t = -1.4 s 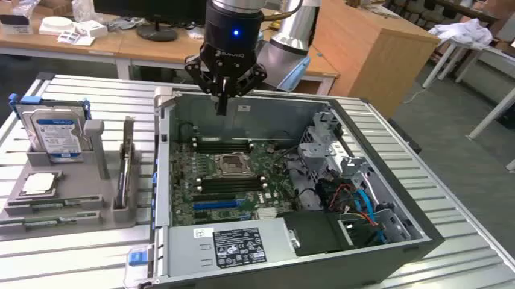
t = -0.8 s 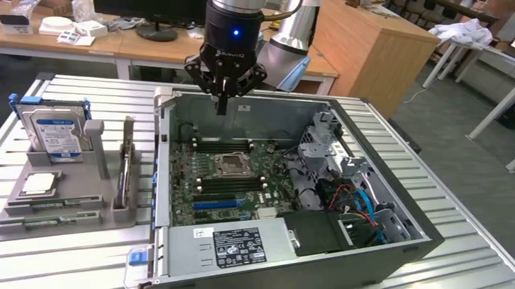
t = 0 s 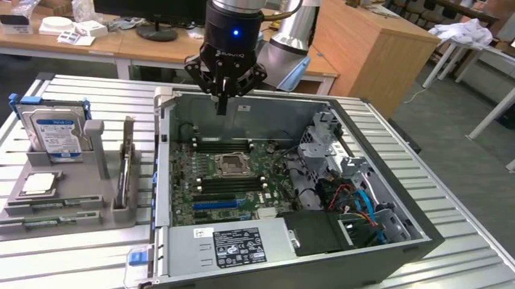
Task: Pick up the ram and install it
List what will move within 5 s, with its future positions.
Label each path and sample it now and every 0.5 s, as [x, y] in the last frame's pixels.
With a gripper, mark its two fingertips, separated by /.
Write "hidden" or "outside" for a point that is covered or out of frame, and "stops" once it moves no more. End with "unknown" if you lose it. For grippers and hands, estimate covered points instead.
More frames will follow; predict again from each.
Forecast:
gripper: [221, 112]/[220, 112] [217, 112]/[216, 112] [210, 111]/[209, 111] [202, 111]/[201, 111] [193, 111]/[193, 111] [186, 110]/[185, 110] [180, 110]/[180, 110] [175, 110]/[175, 110] [171, 110]/[171, 110] [168, 110]/[168, 110] [165, 110]/[165, 110]

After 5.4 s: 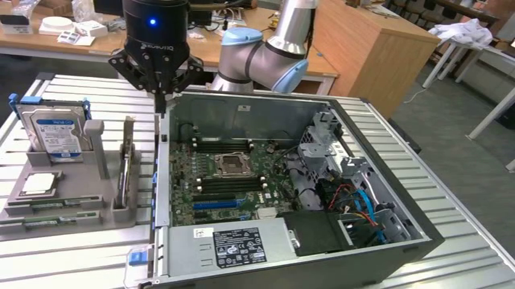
gripper: [161, 110]/[161, 110] [154, 110]/[154, 110] [146, 109]/[146, 109] [139, 109]/[138, 109] [131, 109]/[130, 109] [124, 109]/[124, 109] [118, 109]/[117, 109] [108, 109]/[107, 109] [98, 109]/[97, 109] [87, 109]/[87, 109] [76, 109]/[76, 109]

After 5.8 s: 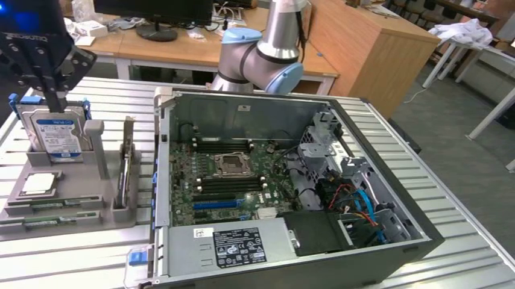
gripper: [60, 109]/[59, 109] [50, 109]/[49, 109] [43, 109]/[42, 109] [43, 109]/[42, 109] [42, 111]/[42, 110] [40, 114]/[39, 114] [38, 118]/[37, 118] stops

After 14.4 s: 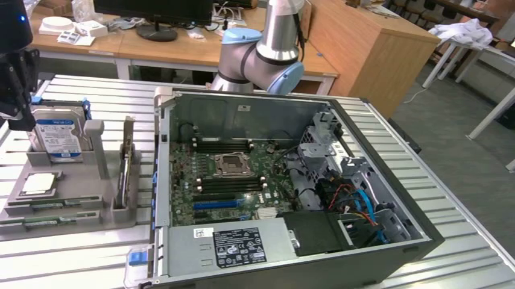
gripper: [26, 127]/[26, 127] [27, 127]/[27, 128] [32, 128]/[31, 128] [32, 128]/[32, 128] [33, 128]/[32, 128] [33, 128]/[33, 128] [34, 127]/[34, 128] [34, 127]/[34, 128] [36, 124]/[32, 131] stops

